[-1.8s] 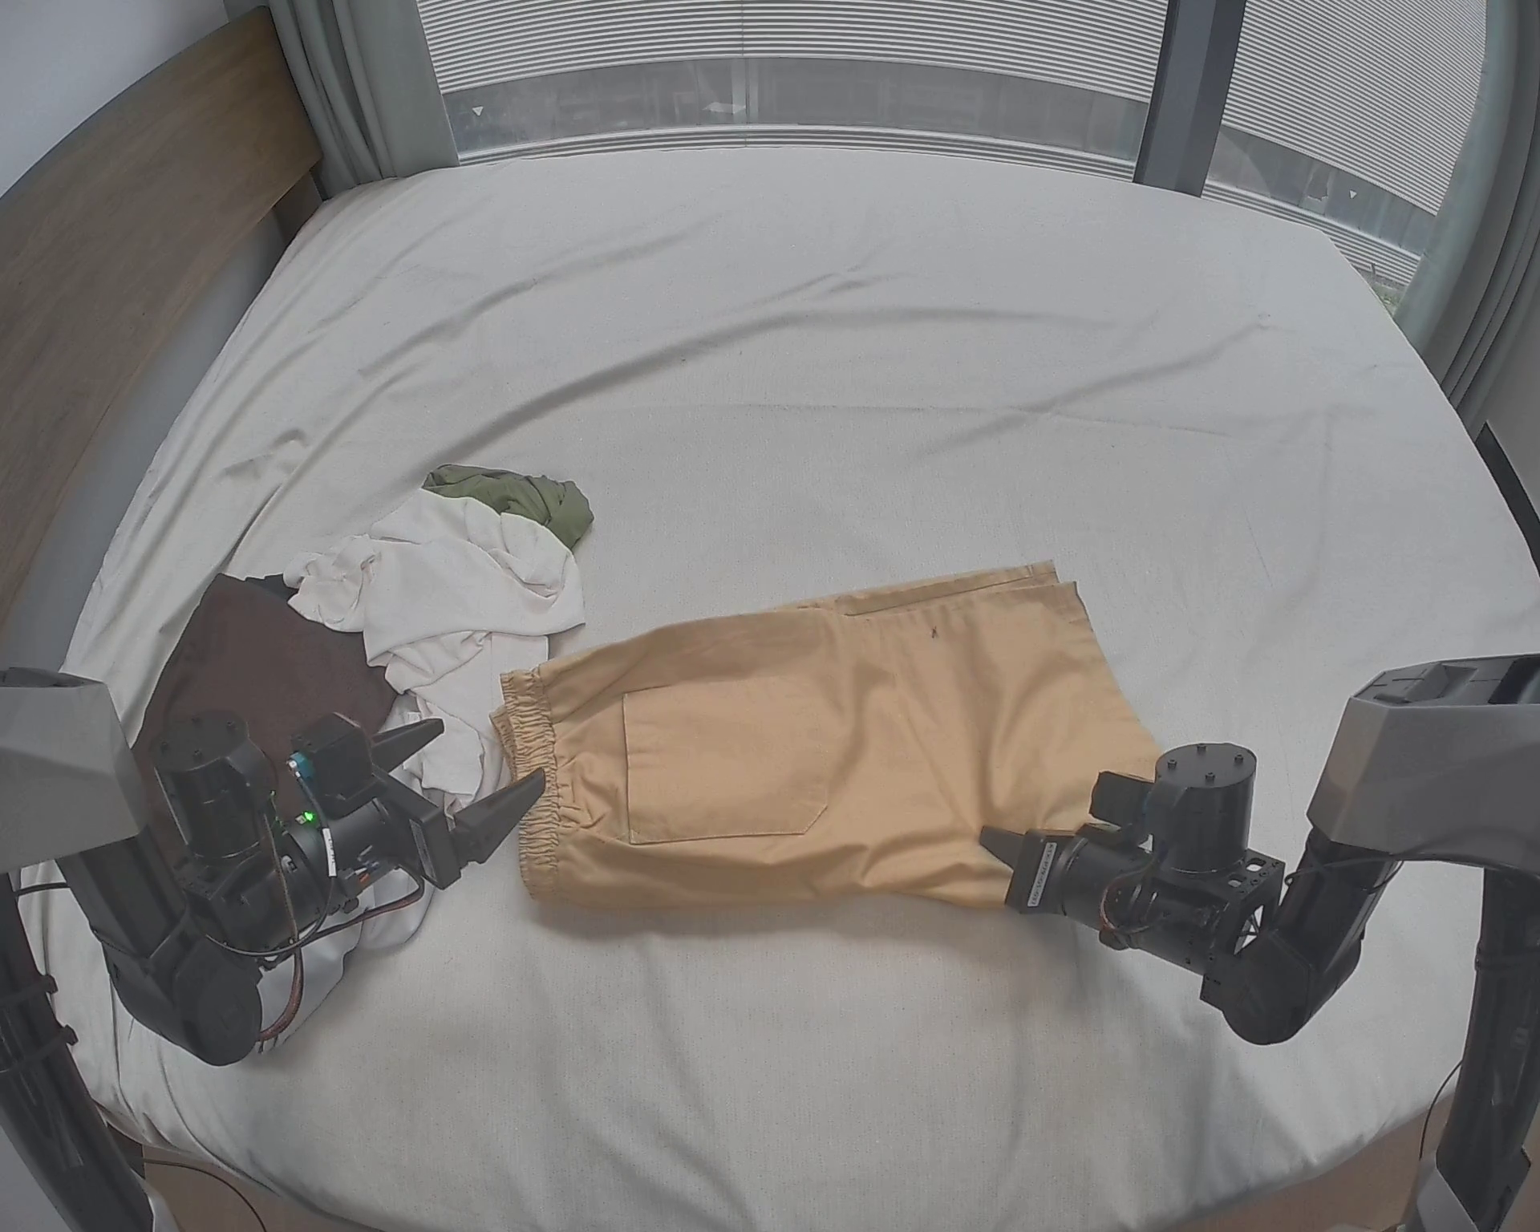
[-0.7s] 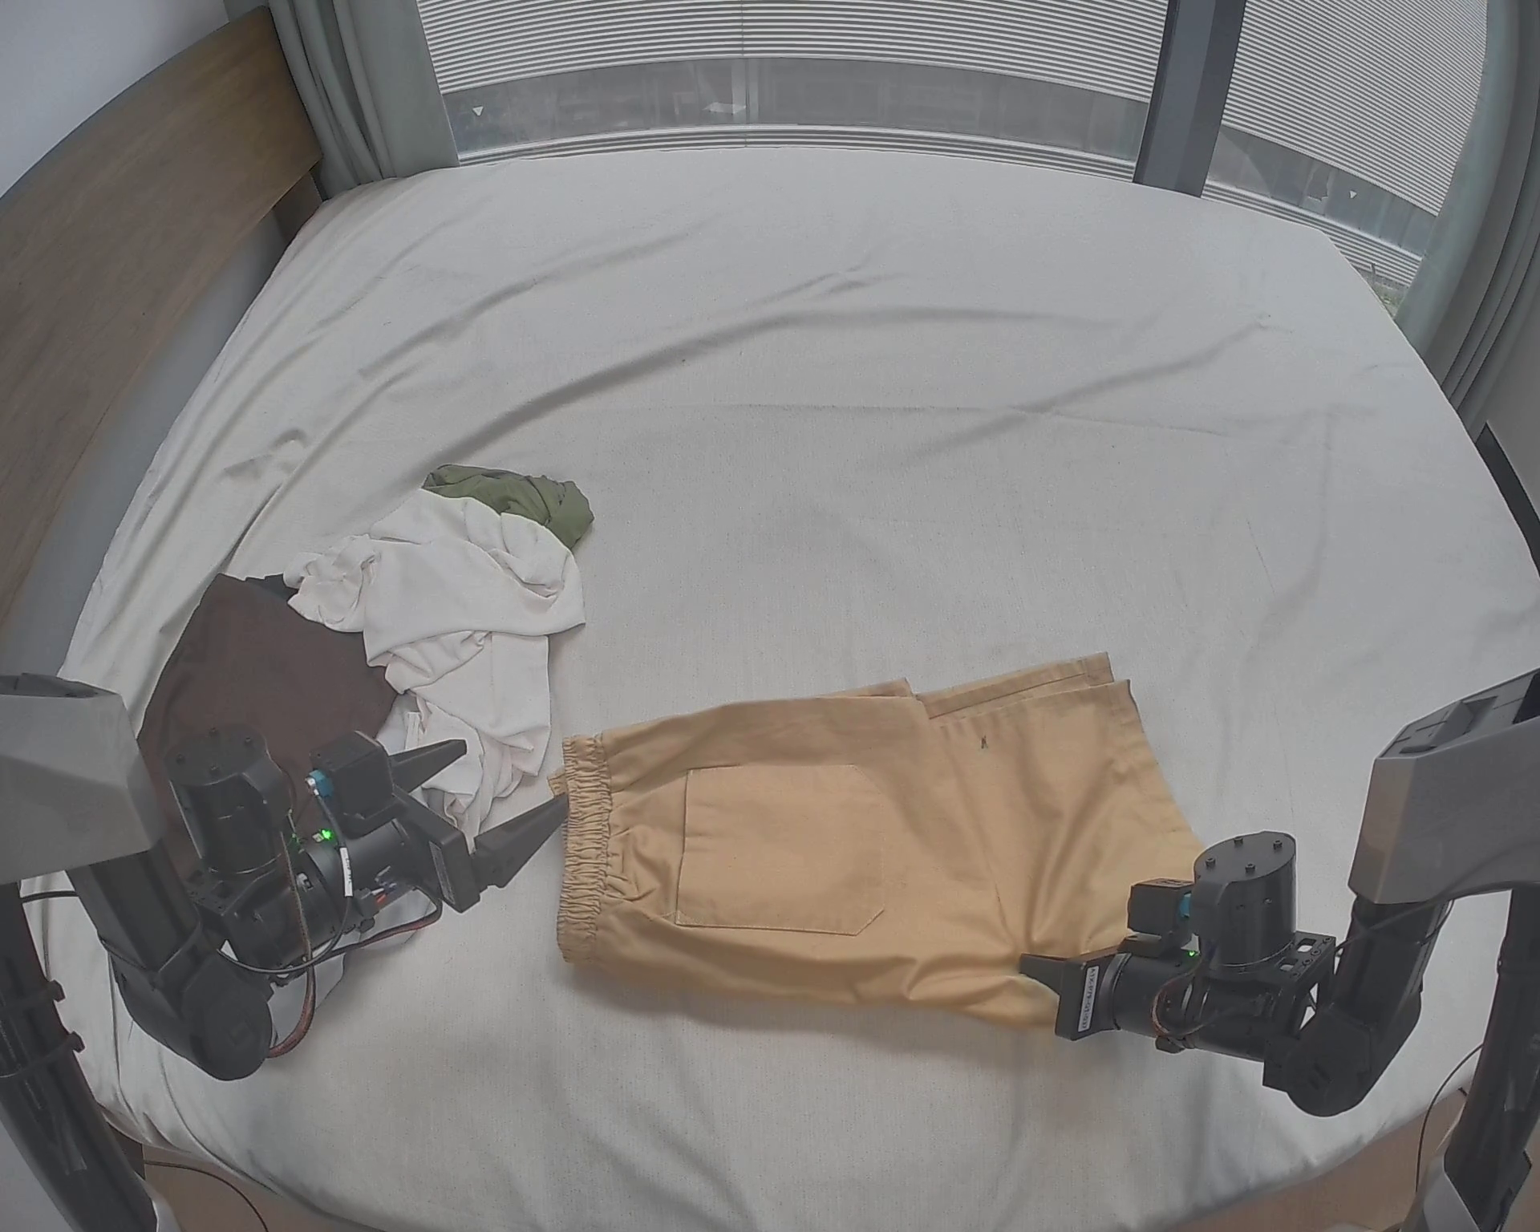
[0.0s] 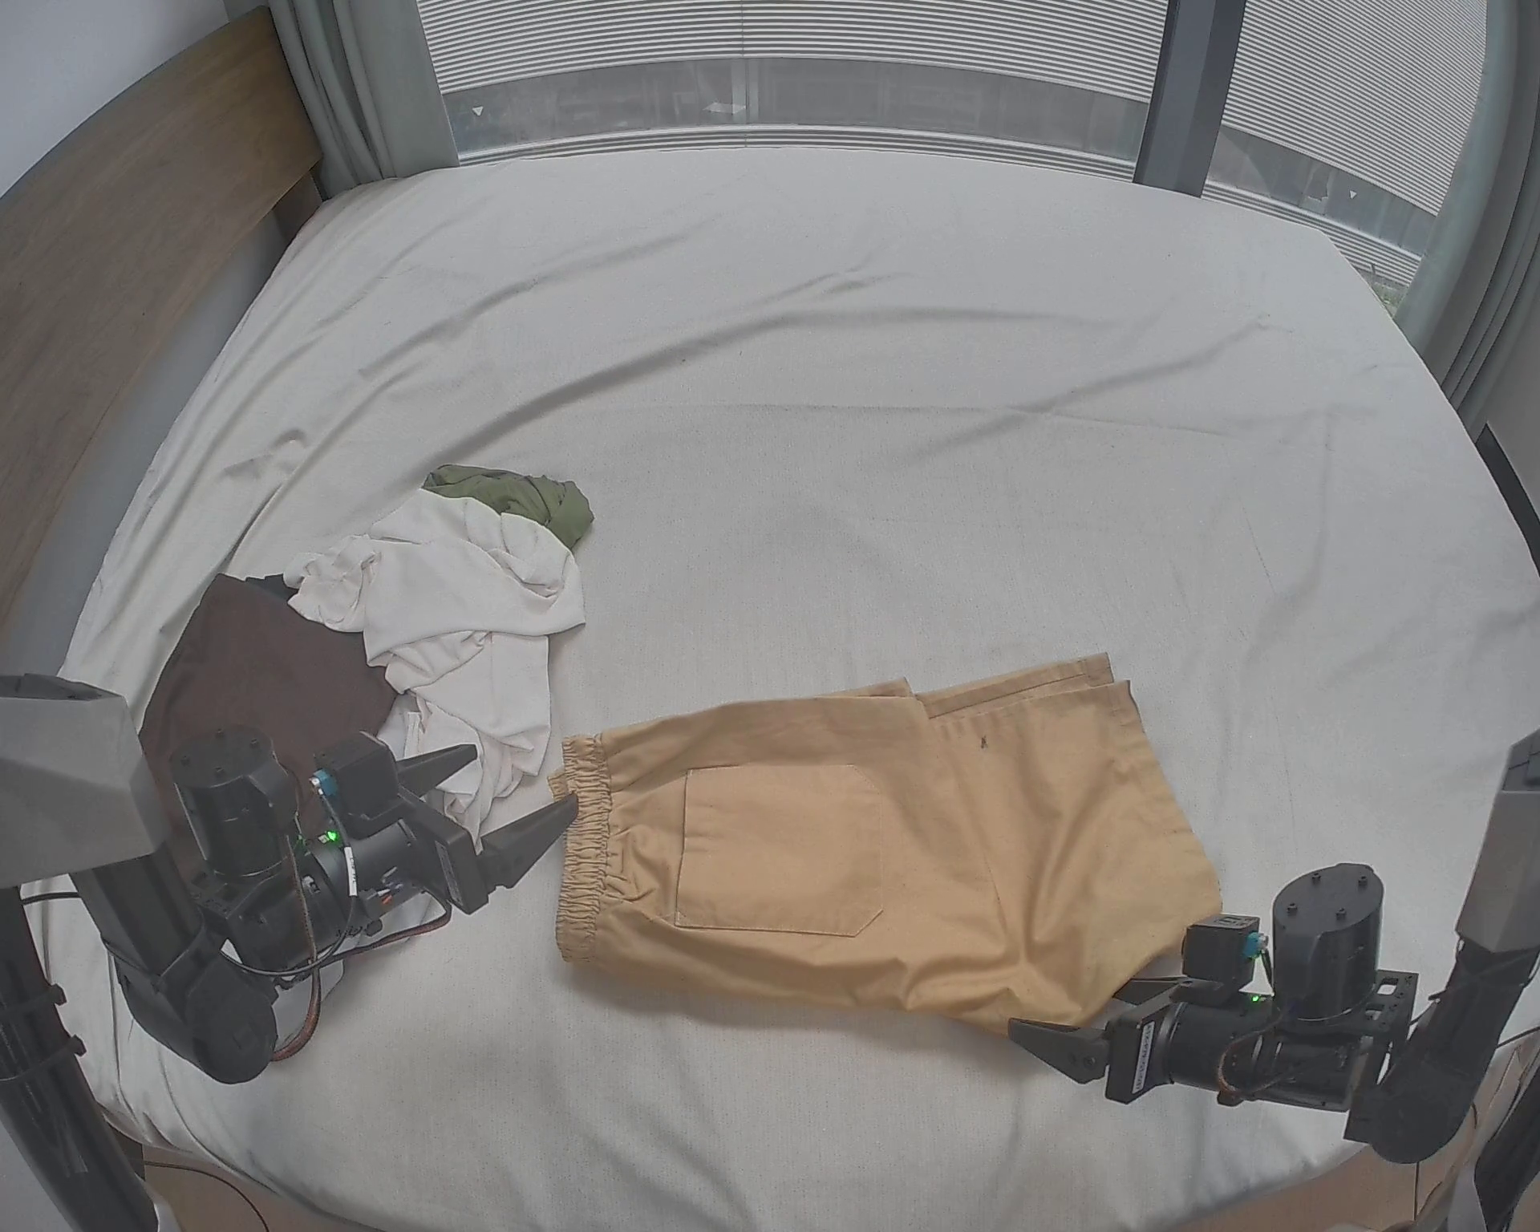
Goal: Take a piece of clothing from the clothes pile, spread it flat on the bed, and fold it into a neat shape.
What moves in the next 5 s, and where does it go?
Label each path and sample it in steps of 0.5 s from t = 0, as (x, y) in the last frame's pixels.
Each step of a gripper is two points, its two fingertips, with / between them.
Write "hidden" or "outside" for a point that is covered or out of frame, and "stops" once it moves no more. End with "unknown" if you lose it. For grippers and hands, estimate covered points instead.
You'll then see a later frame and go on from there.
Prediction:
tan shorts: (898, 854) (898, 854) (898, 854) (898, 854) (887, 854) (869, 853) (852, 851) (842, 849) (833, 847) (857, 845) (894, 843)
robot's left gripper: (478, 751)/(574, 801) (505, 800)/(596, 830) (531, 853)/(622, 876) (579, 857)/(664, 848) (599, 841)/(677, 822) (600, 812)/(612, 808) (529, 792)/(542, 789) (505, 777)/(517, 773) (560, 768)/(573, 764) (624, 735)/(636, 731) (711, 718)/(723, 712)
robot's right gripper: (1017, 1017)/(1111, 977) (1004, 898)/(1095, 860) (929, 810)/(1021, 780) (955, 787)/(1037, 763) (964, 783)/(1045, 761) (962, 787)/(1043, 765) (960, 798)/(1041, 776) (951, 815)/(1033, 791) (951, 811)/(1032, 786) (957, 807)/(1038, 783) (998, 756)/(1068, 739)

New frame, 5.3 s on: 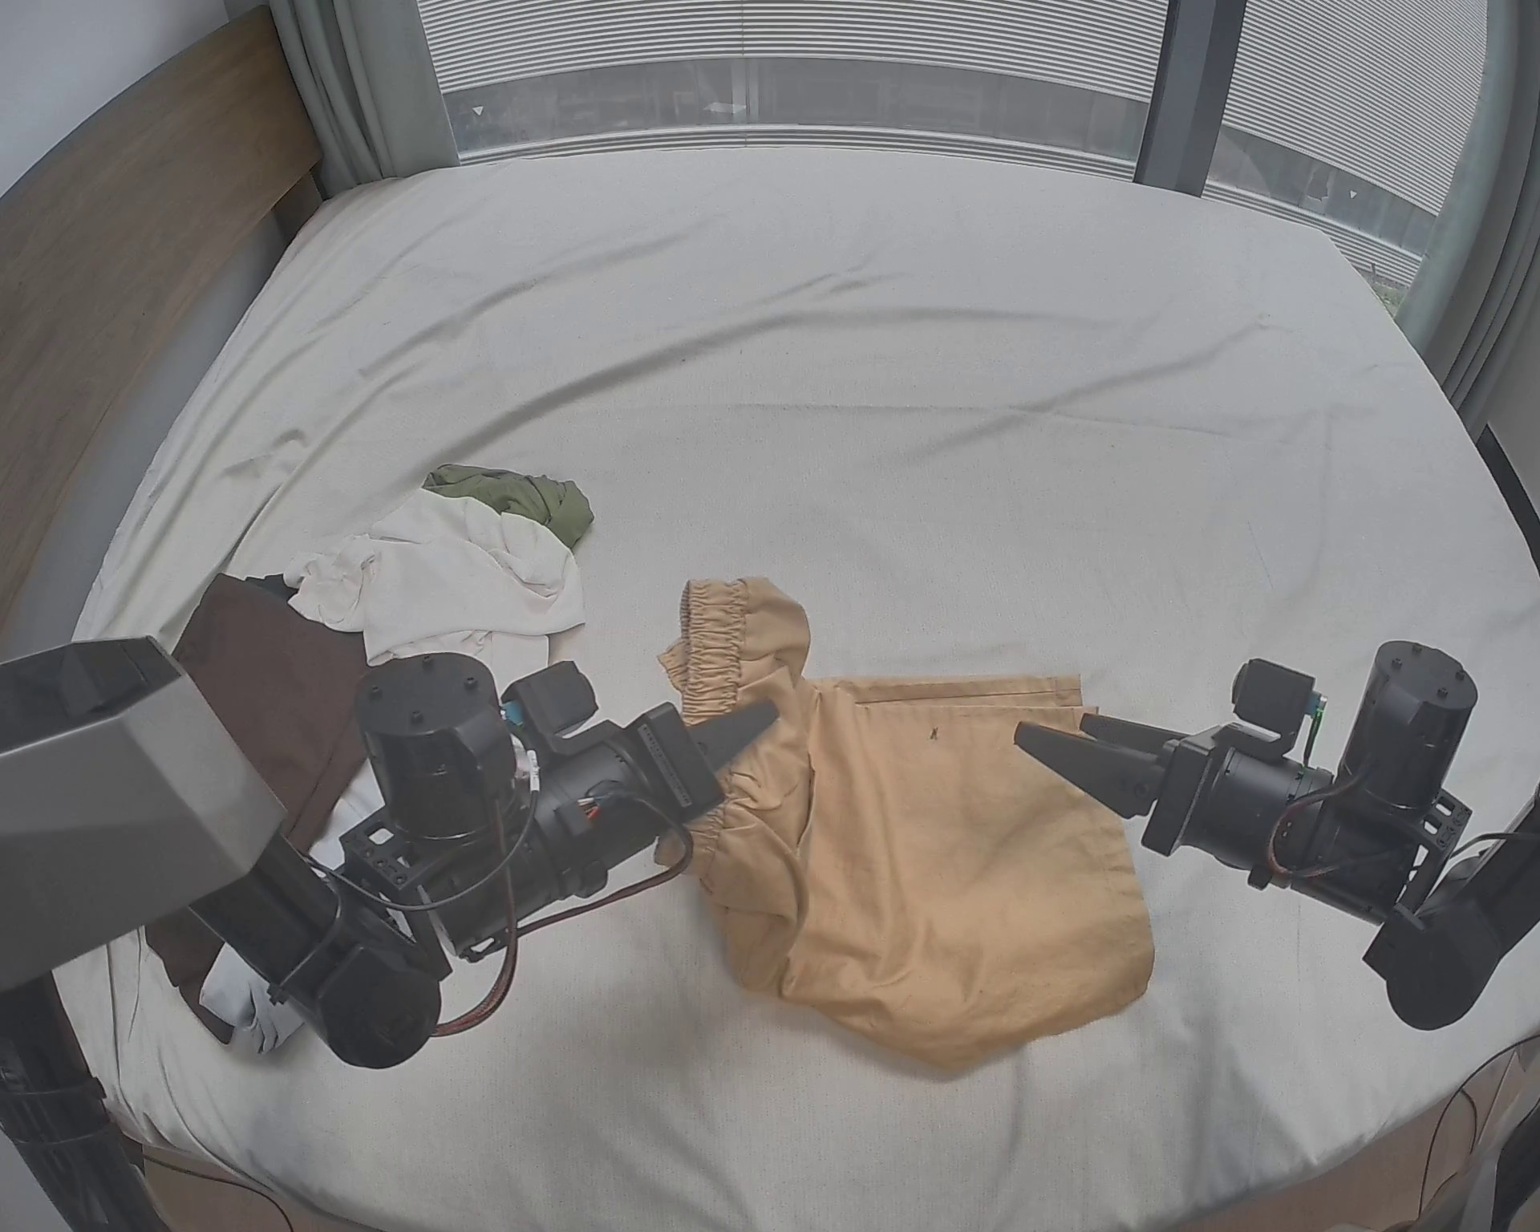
tan shorts: (917, 842) (950, 847) (962, 854) (962, 859) (962, 864) (962, 864) (962, 864) (962, 864) (962, 864) (970, 864) (984, 861)
robot's left gripper: (769, 716)/(782, 709) (890, 744)/(905, 737) (972, 776)/(987, 770) (999, 792)/(1017, 786) (917, 789)/(1025, 755) (756, 796)/(869, 777) (634, 755)/(745, 760) (603, 743)/(713, 754) (605, 752)/(715, 764) (611, 765)/(720, 778) (615, 774)/(724, 788)
robot's right gripper: (1030, 716)/(1094, 707) (1069, 643)/(1128, 644) (1078, 622)/(1136, 627) (1078, 621)/(1136, 625) (1077, 629)/(1136, 633) (1056, 760)/(1125, 755) (1097, 867)/(1170, 867) (1069, 912)/(1148, 911) (1059, 918)/(1099, 918) (1094, 930)/(1101, 930) (1105, 922)/(1126, 921)

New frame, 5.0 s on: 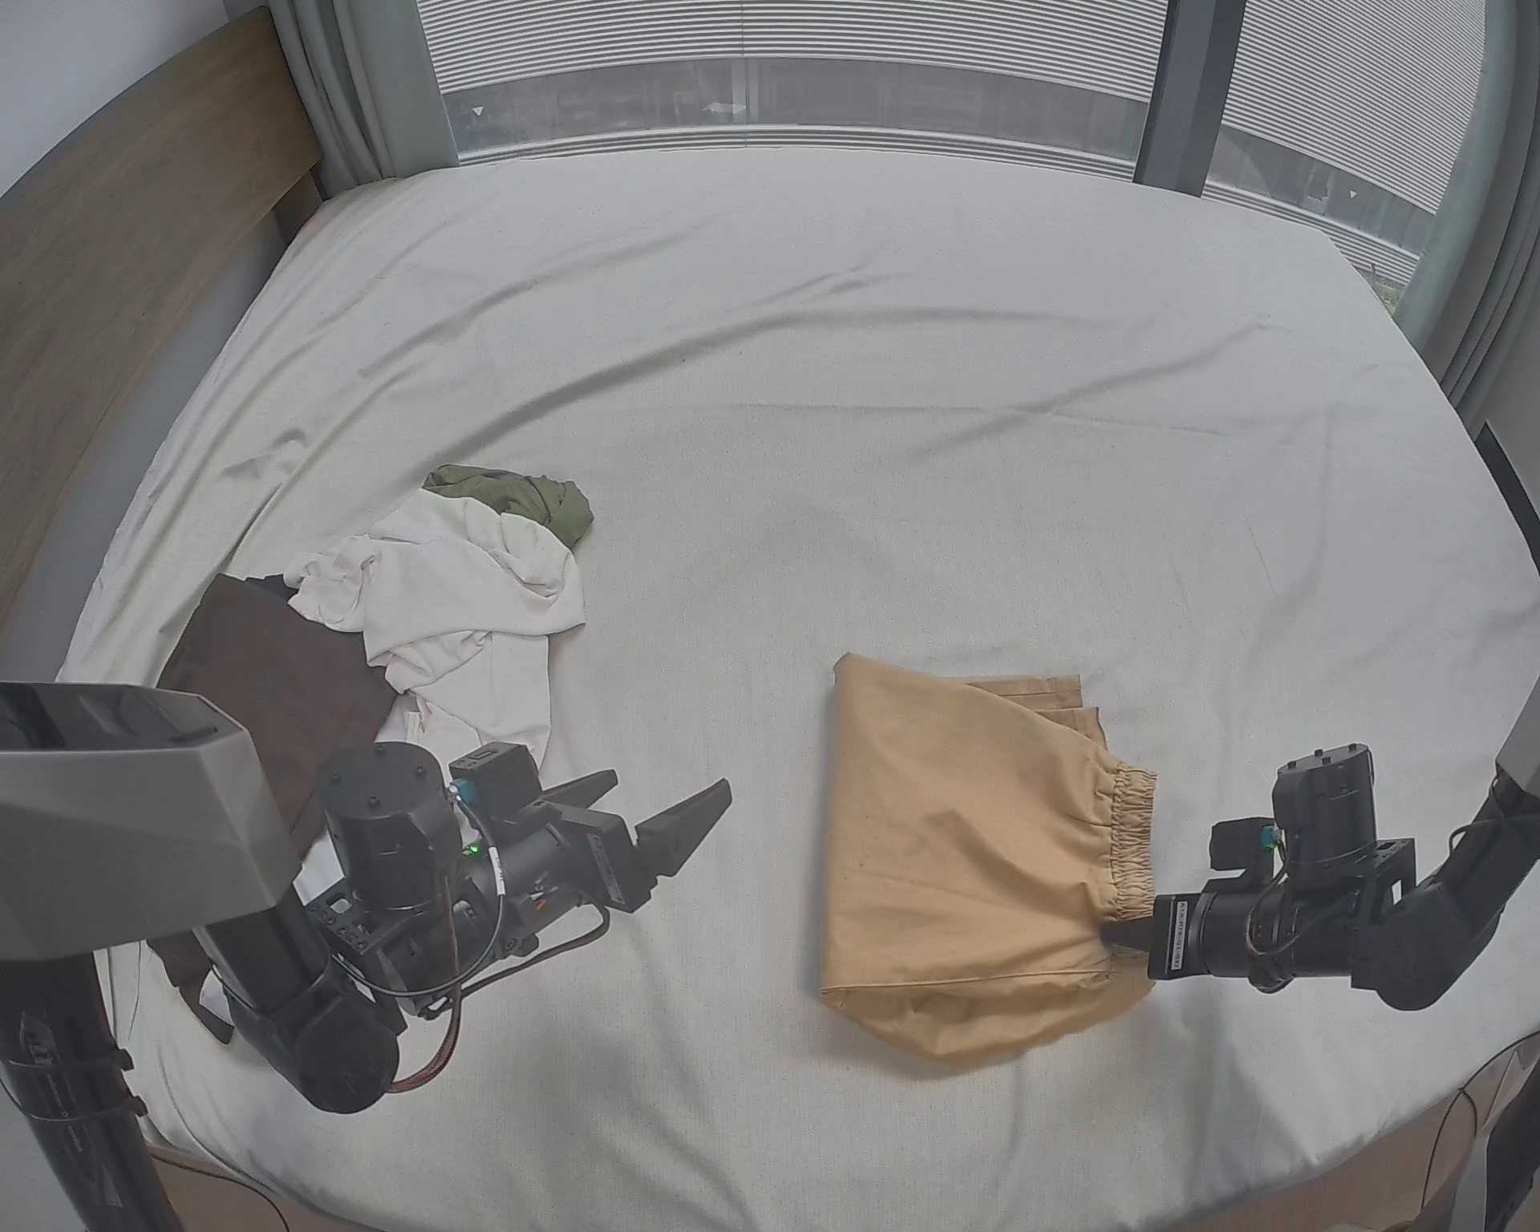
tan shorts: (984, 861) (979, 863) (973, 864) (963, 866) (951, 862) (939, 854) (928, 835) (914, 799) (894, 709) (874, 619) (845, 548)
robot's left gripper: (615, 774)/(724, 788) (620, 778)/(729, 793) (621, 780)/(730, 796) (618, 780)/(726, 796) (605, 797)/(714, 817) (599, 791)/(707, 810) (591, 784)/(699, 802) (592, 784)/(699, 801) (584, 783)/(691, 801) (552, 786)/(658, 809) (546, 804)/(651, 830)
robot's right gripper: (1105, 922)/(1126, 921) (1074, 922)/(1159, 917) (1043, 907)/(1123, 907) (993, 910)/(1064, 921) (1016, 889)/(1028, 891) (994, 863)/(1004, 864) (981, 793)/(989, 796) (961, 750)/(970, 753) (947, 642)/(956, 647) (926, 531)/(935, 539) (886, 460)/(896, 469)

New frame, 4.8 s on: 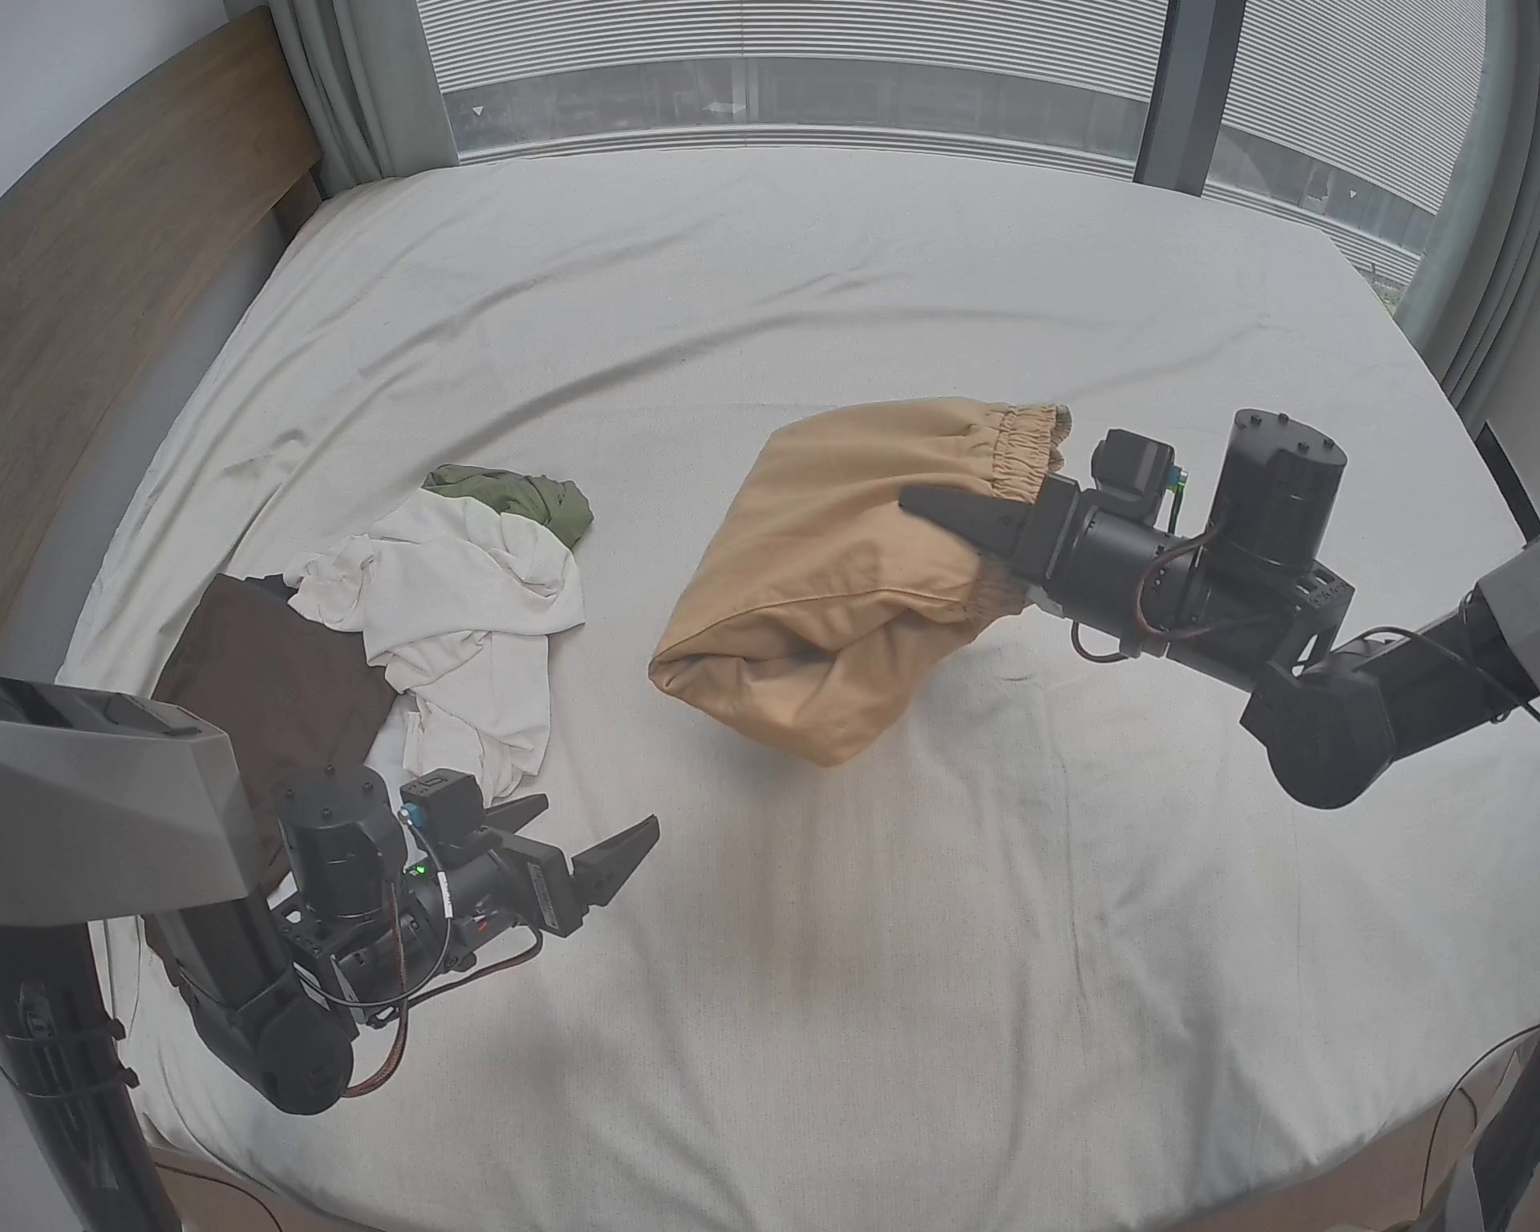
tan shorts: (861, 565) (821, 522) (787, 500) (809, 532) (831, 563) (842, 577) stops
robot's left gripper: (546, 800)/(652, 826) (546, 808)/(651, 834) (544, 804)/(650, 831) (542, 801)/(647, 829) (541, 802)/(646, 829) (540, 799)/(644, 827) (535, 794)/(638, 820) (508, 729)/(612, 759) (304, 672)/(391, 702) (148, 857)/(226, 890) (89, 1013)/(189, 1083)
robot's right gripper: (903, 477)/(913, 487) (856, 438)/(867, 448) (822, 424)/(834, 433) (851, 461)/(862, 468) (891, 532)/(901, 537) (881, 565)/(941, 585) (932, 624)/(1004, 633) (1053, 569)/(1126, 573) (1353, 692)/(1371, 658) (1534, 917)/(1538, 822) (1466, 994)/(1529, 937)

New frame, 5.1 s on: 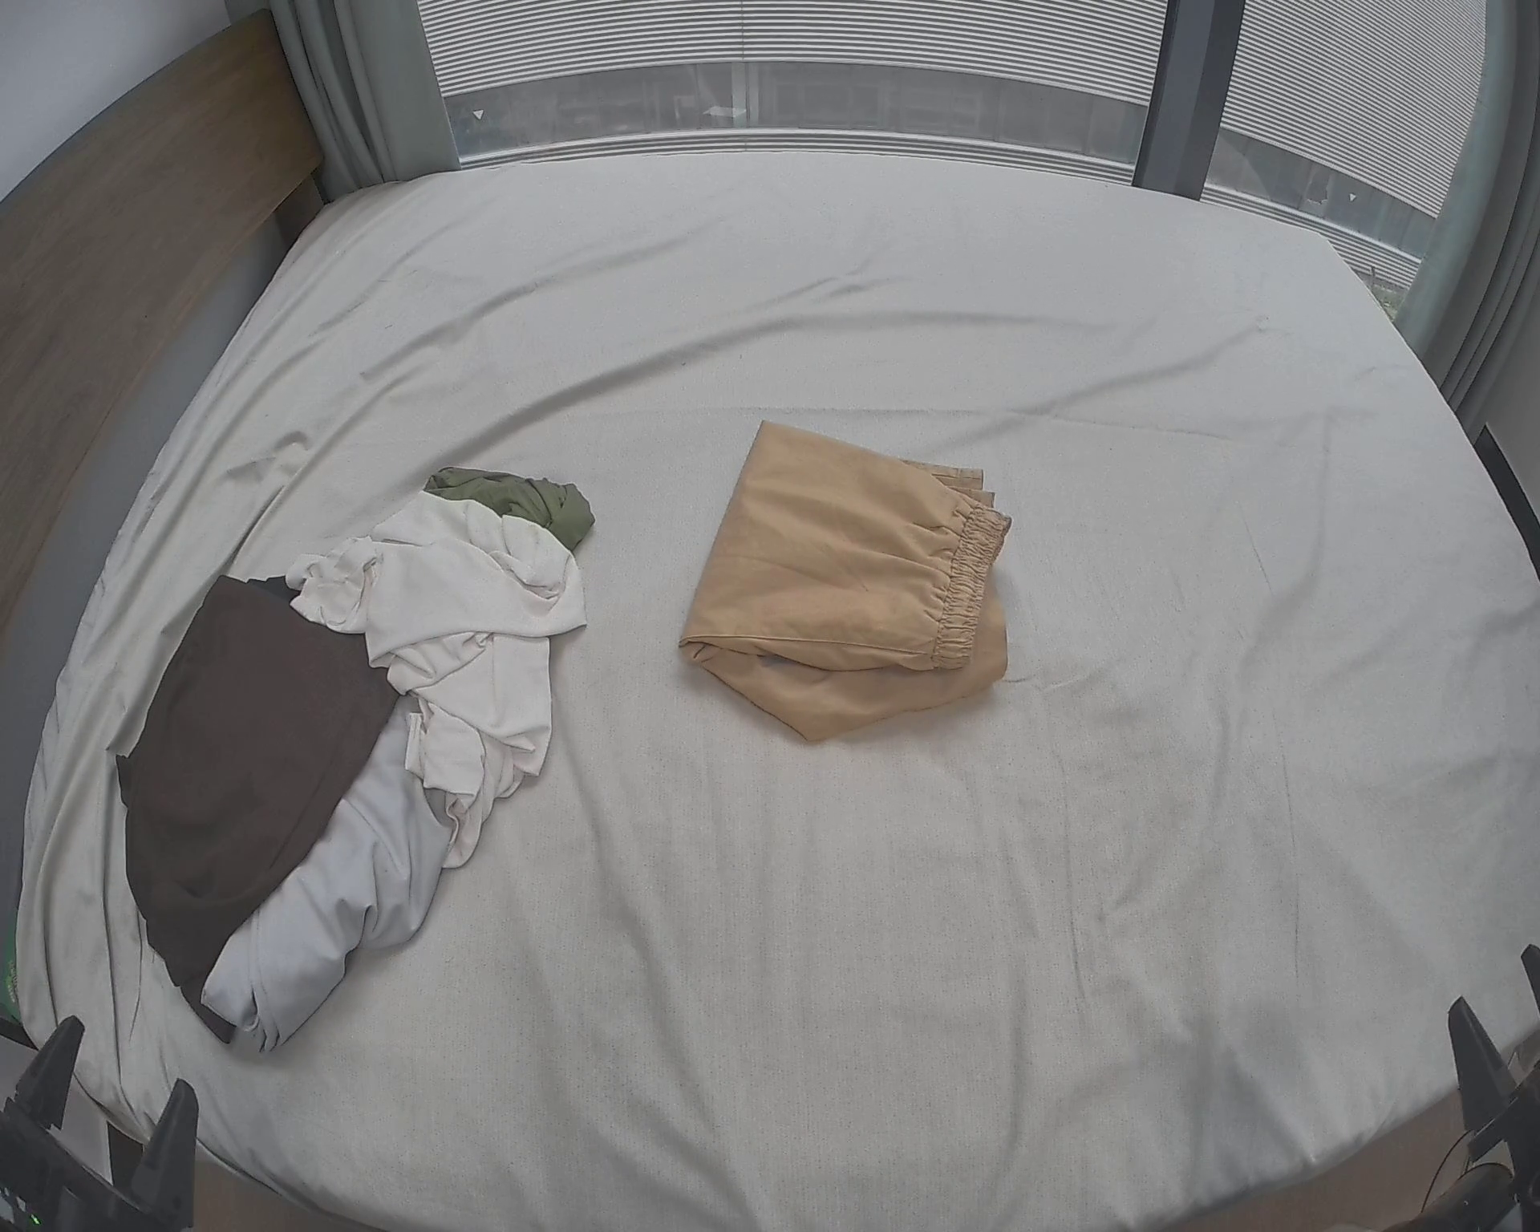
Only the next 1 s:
robot's right gripper: (1464, 996)/(1534, 949) (1482, 997)/outside (1447, 1035)/(1530, 965)

